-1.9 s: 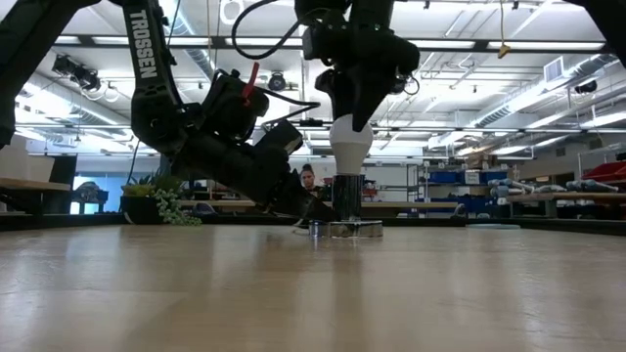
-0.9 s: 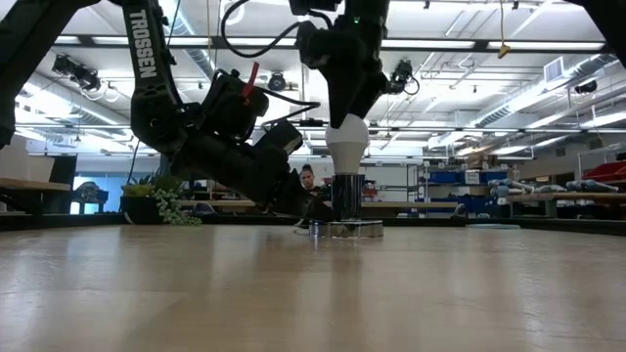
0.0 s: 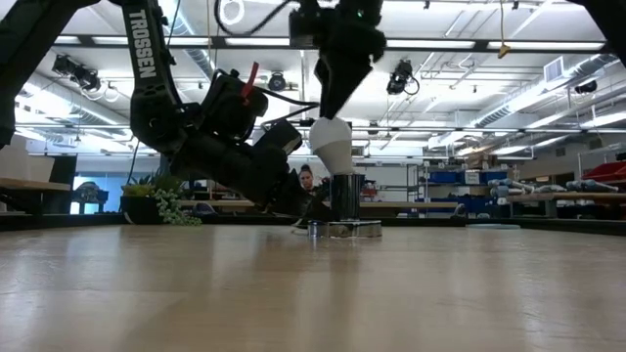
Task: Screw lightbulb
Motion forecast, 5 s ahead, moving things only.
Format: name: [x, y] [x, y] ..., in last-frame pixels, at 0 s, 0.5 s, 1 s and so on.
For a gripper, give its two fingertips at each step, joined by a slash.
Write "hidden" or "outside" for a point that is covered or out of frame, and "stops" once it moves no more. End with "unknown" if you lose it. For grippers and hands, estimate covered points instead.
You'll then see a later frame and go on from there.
white light bulb: [334, 151] [334, 150] [335, 150] [354, 122] [391, 154] [409, 200] [417, 211] [427, 214] [462, 215] [518, 215] [553, 215]
robot's right gripper: [329, 118]/[322, 121] [323, 112]/[331, 118] [333, 147]/[330, 147] [331, 110]/[329, 114] [384, 137]/[383, 144] [407, 199]/[406, 208] [388, 204]/[392, 210] [368, 154]/[372, 162] [385, 146]/[380, 148] [369, 141]/[369, 141] [370, 141]/[370, 141]

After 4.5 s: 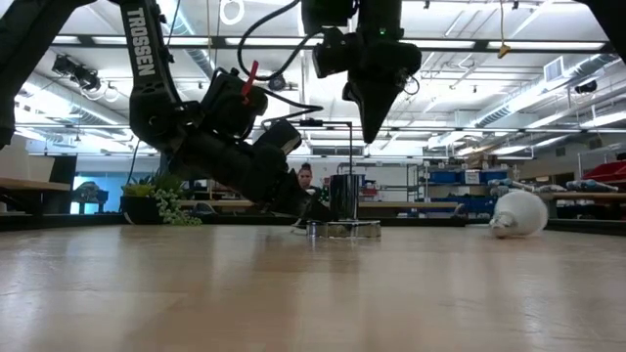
white light bulb: [518, 215] [553, 215] [587, 215] [576, 216] [540, 216] [464, 215] [429, 214] [452, 215] [512, 216] [561, 216] [587, 216]
robot's left gripper: [331, 217]/[331, 217] [328, 212]/[328, 212] [328, 211]/[328, 211] [328, 211]/[328, 211] [329, 210]/[329, 210] [330, 186]/[330, 186] [323, 145]/[323, 145] [305, 119]/[305, 119] [281, 100]/[281, 100] [274, 93]/[274, 93] [243, 94]/[243, 94]
robot's right gripper: [369, 141]/[369, 141] [370, 141]/[370, 141] [399, 121]/[399, 121] [414, 162]/[414, 162] [436, 153]/[436, 153] [461, 147]/[461, 147] [468, 145]/[468, 145] [470, 150]/[469, 150] [470, 151]/[470, 151] [473, 158]/[472, 158] [473, 160]/[473, 160]

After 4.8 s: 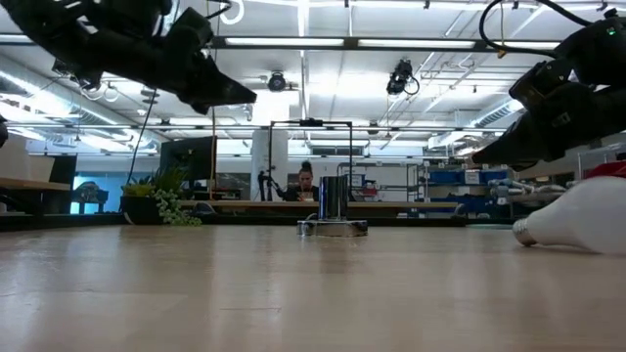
white light bulb: [585, 216] [591, 216] [584, 215] [564, 215] [552, 215] [568, 215] [586, 215] [592, 216] [590, 216] [591, 216] [583, 216]
robot's left gripper: [257, 96]/[257, 96] [218, 90]/[218, 90] [199, 102]/[199, 102] [190, 107]/[190, 107] [183, 114]/[183, 114] [172, 106]/[172, 106] [171, 108]/[171, 108] [166, 119]/[166, 119] [171, 111]/[171, 111] stops
robot's right gripper: [473, 159]/[473, 159] [473, 159]/[473, 160] [473, 160]/[473, 160] [473, 161]/[473, 161] [473, 161]/[473, 161] [473, 160]/[473, 160] [471, 122]/[471, 122] [482, 100]/[482, 100] [478, 104]/[478, 105] stops

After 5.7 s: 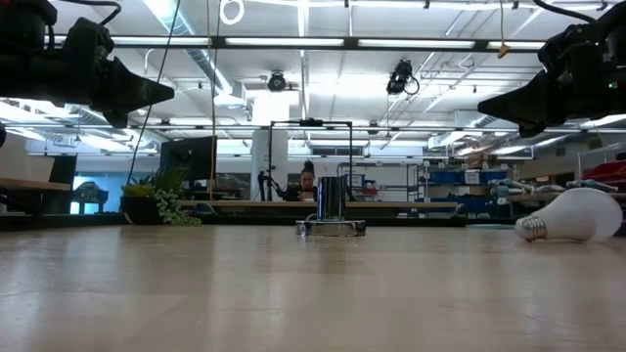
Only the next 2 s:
white light bulb: [571, 215] [559, 215] [560, 215] [569, 215] [587, 215]

